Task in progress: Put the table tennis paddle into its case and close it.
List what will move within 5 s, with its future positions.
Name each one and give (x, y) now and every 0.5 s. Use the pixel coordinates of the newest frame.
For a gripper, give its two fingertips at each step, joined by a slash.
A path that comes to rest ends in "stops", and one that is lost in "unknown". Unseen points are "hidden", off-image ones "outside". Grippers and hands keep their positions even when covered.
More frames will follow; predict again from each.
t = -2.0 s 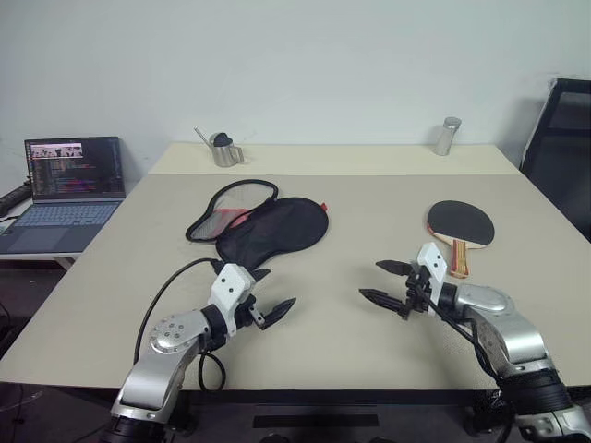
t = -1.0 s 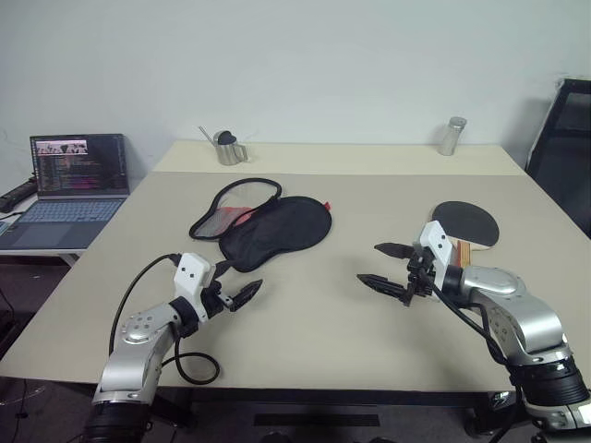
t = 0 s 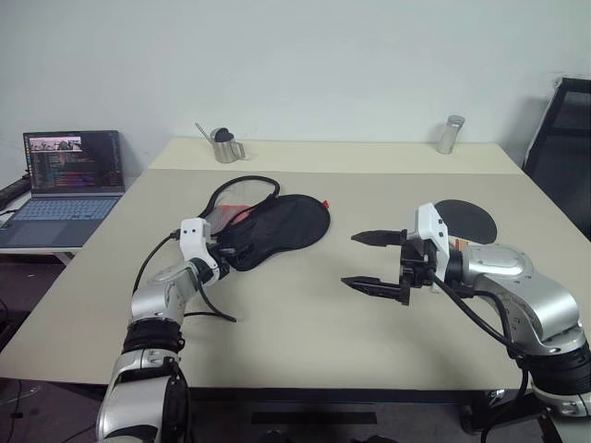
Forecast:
black and red paddle case: (260, 221) (269, 223) (275, 228) (280, 232) (275, 237) (268, 241) (277, 238) (277, 237) (286, 236) (298, 234) (298, 233)
table tennis paddle: (463, 231) (464, 232) (456, 230) (446, 228) (430, 226) (425, 228) (435, 229) (434, 228) (443, 231) (457, 234) (457, 231)
white plush zipper charm: hidden hidden hidden hidden (243, 229) (236, 233) (246, 229) (245, 228) (253, 226) (265, 223) (265, 223)
left gripper: (228, 234)/(253, 246) (244, 242)/(256, 250) (259, 255)/(274, 262) (274, 266)/(293, 274) (272, 286)/(296, 295) (248, 311)/(271, 334) (228, 238)/(253, 255) (211, 209)/(239, 225) (207, 210)/(237, 226) (209, 214)/(240, 231) (220, 209)/(247, 230)
right gripper: (350, 237)/(341, 279) (353, 239)/(342, 281) (357, 240)/(345, 281) (362, 240)/(349, 281) (365, 241)/(351, 279) (354, 221)/(334, 250) (336, 229)/(315, 259) (334, 232)/(310, 258) (337, 235)/(312, 258) (342, 237)/(316, 259) (350, 239)/(326, 256)

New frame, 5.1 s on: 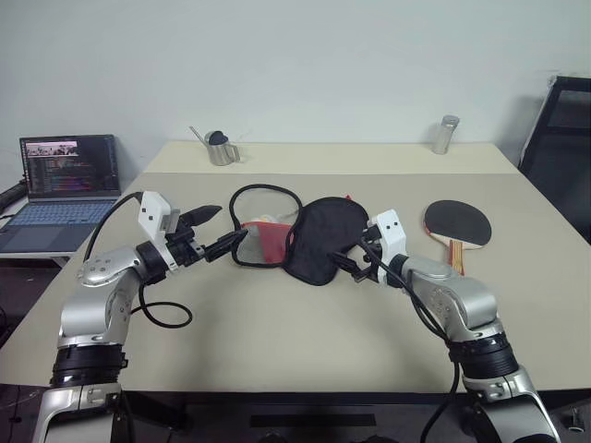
black and red paddle case: (298, 233) (297, 233) (294, 231) (294, 233) (311, 240) (329, 249) (340, 255) stops
table tennis paddle: (457, 231) (456, 231) (451, 228) (452, 228) (454, 228) (454, 228) (453, 227) (453, 228) (452, 227) (447, 226) (440, 224)
white plush zipper charm: (265, 222) (264, 222) (260, 221) (261, 221) (271, 223) (280, 223) stops
left gripper: (223, 208)/(248, 230) (222, 204)/(248, 227) (221, 206)/(246, 230) (232, 199)/(257, 228) (255, 204)/(277, 235) (276, 206)/(295, 239) (289, 208)/(306, 242) (287, 208)/(305, 241) stops
right gripper: (352, 239)/(328, 256) (345, 242)/(325, 258) (325, 247)/(310, 263) (328, 255)/(321, 263) (360, 259)/(355, 266) (389, 264)/(385, 270) (413, 259)/(407, 266) (441, 233)/(421, 243) (454, 236)/(433, 245) (452, 239)/(432, 246) (449, 240)/(440, 245)

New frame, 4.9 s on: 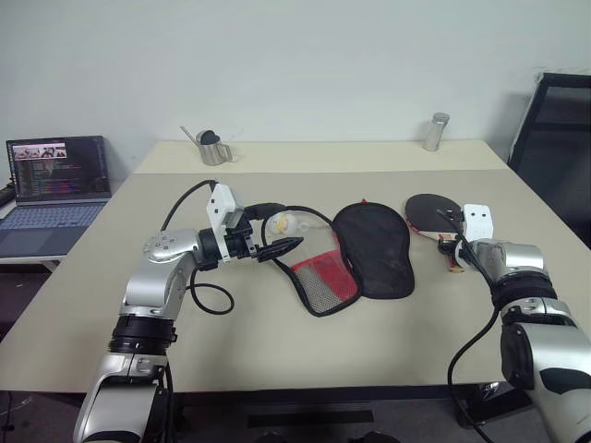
black and red paddle case: (337, 256) (340, 255) (338, 254) (336, 254) (334, 254) (333, 254) (332, 254) (334, 254) (343, 250) (364, 239) (373, 241)
table tennis paddle: (439, 224) (444, 222) (426, 224) (398, 231) (370, 237) stops
left gripper: (285, 206)/(304, 239) (281, 205)/(299, 237) (278, 205)/(296, 237) (277, 205)/(296, 238) (277, 206)/(296, 238) (274, 210)/(294, 242) (271, 215)/(291, 246) (252, 232)/(271, 258) (278, 235)/(294, 260) (332, 221)/(346, 251) (350, 213)/(364, 244)
right gripper: (448, 240)/(439, 246) (454, 238)/(444, 243) (438, 241)/(427, 246) (411, 248)/(401, 254) (384, 256)/(374, 262) (382, 250)/(368, 264) (379, 244)/(361, 266) (372, 234)/(351, 260) (380, 234)/(359, 262) (411, 250)/(392, 279) (425, 253)/(404, 277)

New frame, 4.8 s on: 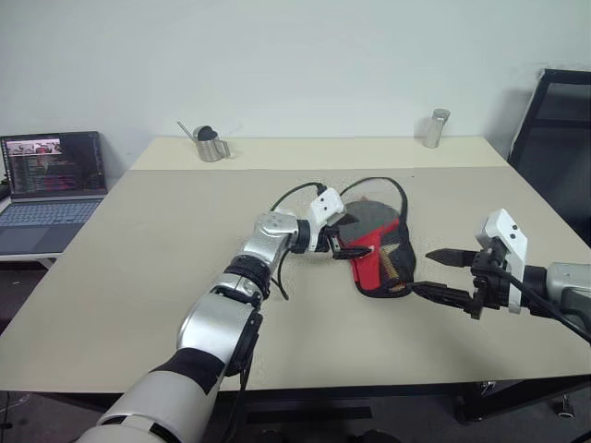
black and red paddle case: (375, 239) (370, 245) (372, 245) (366, 245) (357, 246) (336, 256) (314, 286) (305, 305) (305, 310) stops
table tennis paddle: (372, 239) (369, 238) (371, 238) (366, 239) (356, 241) (336, 251) (314, 279) (305, 295) (305, 299) stops
white plush zipper charm: hidden hidden (282, 221) (277, 221) (270, 221) (266, 222) (269, 227) (267, 234) (267, 237) (269, 236) (271, 235)
left gripper: (359, 220)/(372, 249) (337, 202)/(352, 235) (305, 204)/(321, 240) (288, 217)/(303, 254) (279, 238)/(293, 274) (270, 258)/(281, 294) (266, 272)/(276, 313) (257, 286)/(263, 330) (257, 289)/(260, 335) (254, 257)/(265, 296) (242, 229)/(263, 254)
right gripper: (425, 256)/(405, 285) (426, 249)/(403, 266) (414, 247)/(391, 257) (399, 249)/(380, 255) (380, 253)/(370, 260) (353, 266)/(348, 271) (329, 297)/(325, 303) (318, 315)/(315, 322) (323, 317)/(317, 327) (327, 281)/(308, 301) (320, 259)/(296, 284)

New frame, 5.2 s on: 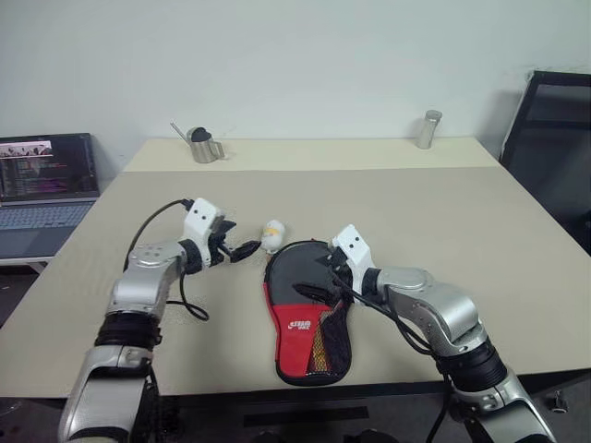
white plush zipper charm: (272, 235) (271, 234) (272, 234) (271, 234) (269, 234) (275, 225) (288, 222) hidden hidden hidden (369, 247)
left gripper: (236, 223)/(261, 243) (260, 230)/(285, 243) (261, 233)/(284, 246) (262, 234)/(281, 243) (262, 234)/(276, 240) (268, 224)/(281, 232) (281, 221)/(292, 231) (296, 217)/(306, 226) (320, 220)/(327, 230) (343, 226)/(350, 239) (366, 233)/(372, 248)
right gripper: (315, 259)/(292, 285) (309, 260)/(285, 285) (304, 263)/(282, 289) (303, 272)/(282, 297) (301, 275)/(281, 300) (307, 276)/(287, 300) (314, 276)/(295, 300) stops

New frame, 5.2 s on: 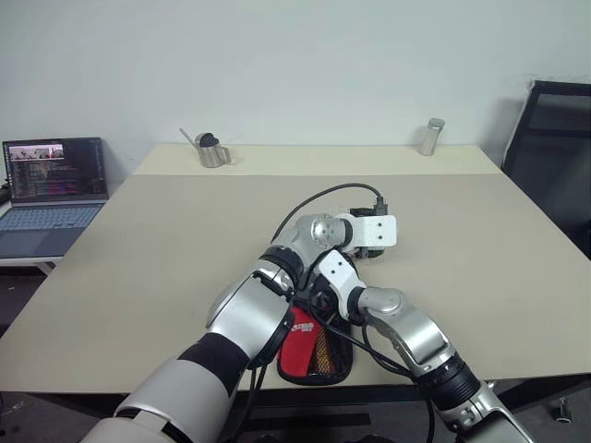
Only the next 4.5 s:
white plush zipper charm: (369, 247) hidden (372, 236) (370, 236) (369, 236) (370, 235) (371, 234) (372, 233) (393, 257) (397, 300)
left gripper: (375, 235)/(380, 252) (346, 206)/(354, 242) (318, 204)/(332, 238) (313, 240)/(326, 272) (311, 254)/(322, 287) (311, 257)/(321, 291) (314, 259)/(324, 293) (322, 263)/(332, 297) (322, 266)/(331, 300) (327, 270)/(336, 305)
right gripper: (312, 278)/(293, 300) (318, 278)/(298, 302) (351, 265)/(330, 292) (385, 234)/(364, 263) (377, 217)/(358, 233) (372, 218)/(356, 228) (368, 227)/(358, 237) (368, 228)/(358, 238) (387, 248)/(377, 259) (397, 293)/(385, 306)

